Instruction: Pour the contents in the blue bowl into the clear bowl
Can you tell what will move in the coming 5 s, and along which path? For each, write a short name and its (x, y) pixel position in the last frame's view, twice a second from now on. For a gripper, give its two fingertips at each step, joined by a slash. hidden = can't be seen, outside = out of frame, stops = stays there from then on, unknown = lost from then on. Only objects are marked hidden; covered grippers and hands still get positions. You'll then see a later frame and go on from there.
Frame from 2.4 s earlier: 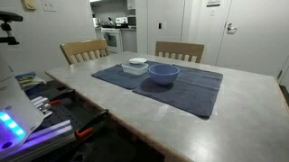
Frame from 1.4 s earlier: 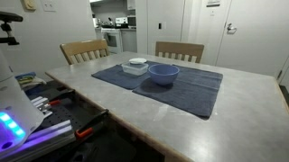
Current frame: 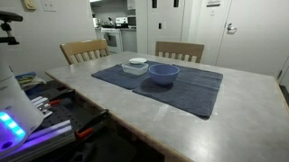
gripper: (176, 7)/(156, 8) (179, 25)/(160, 25) (179, 36)/(160, 35) (181, 46)/(164, 44) (181, 54)/(165, 50) (180, 61)/(165, 57) (177, 71)/(163, 66) (178, 77)/(164, 71) (179, 77)/(168, 72) (175, 77)/(172, 76) (173, 75)/(173, 75)

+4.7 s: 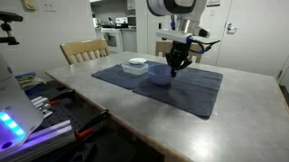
blue bowl: (161, 75) (162, 73) (161, 66) (160, 59) (159, 52) (155, 51) (154, 50) (155, 50) (151, 52) (147, 51) (144, 51)
gripper: (173, 77)/(173, 76) (174, 74)/(173, 74) (176, 67)/(176, 67) (176, 57)/(176, 56) (171, 50)/(171, 49) (167, 47)/(166, 47) (167, 46)/(166, 46) (168, 46)/(167, 46) (165, 47)/(164, 47) (161, 45)/(160, 46) (157, 44)/(156, 44)

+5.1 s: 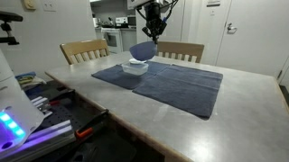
blue bowl: (143, 51) (143, 51) (142, 51) (139, 51) (137, 51) (137, 52) (137, 52) (139, 50) (139, 49) (138, 48) (134, 48)
gripper: (156, 44)/(156, 44) (156, 43)/(156, 44) (155, 44)/(154, 44) (150, 43)/(150, 43) (148, 42)/(147, 43) (148, 44)/(148, 44) (149, 44)/(148, 44) (150, 42)/(150, 43) (151, 41)/(151, 41) (151, 41)/(151, 41) (148, 42)/(147, 42)

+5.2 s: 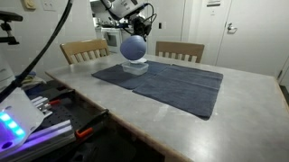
blue bowl: (133, 48) (135, 47) (137, 47) (138, 46) (139, 45) (139, 45) (137, 45) (138, 44) (139, 44) (140, 43) (140, 41)
gripper: (145, 41)/(144, 41) (141, 39)/(141, 39) (147, 39)/(147, 39) (152, 37)/(152, 37) (152, 35)/(151, 36) (150, 37)/(149, 38) (147, 37)/(146, 38) (148, 36)/(148, 37) (148, 36)/(148, 36) (149, 34)/(148, 35) (148, 33)/(148, 33)

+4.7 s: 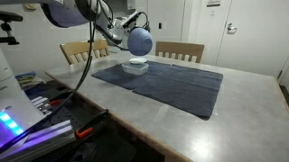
blue bowl: (140, 42) (140, 41) (140, 40) (140, 39) (141, 38) (141, 37) (141, 36) (141, 35) (141, 33) (142, 31) (140, 31)
gripper: (149, 34)/(148, 34) (148, 33)/(148, 33) (148, 32)/(148, 32) (148, 31)/(148, 32) (148, 31)/(148, 31) (149, 29)/(148, 29) (148, 29)/(148, 29) (148, 28)/(148, 28) (149, 27)/(148, 27) (149, 25)/(148, 25) (147, 24)/(147, 24)

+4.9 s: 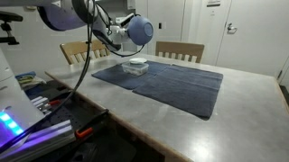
blue bowl: (140, 31) (140, 30) (140, 29) (141, 34) (144, 41) (142, 41) (137, 37) (134, 32) (133, 28) (133, 24) (135, 26)
gripper: (148, 24)/(147, 25) (147, 24)/(147, 24) (148, 24)/(148, 24) (149, 28)/(149, 28) (153, 37)/(153, 37) (152, 37)/(152, 38) (146, 32)/(146, 32) (145, 27)/(144, 27) (144, 22)/(143, 22) (143, 19)/(143, 19) (145, 21)/(145, 21)

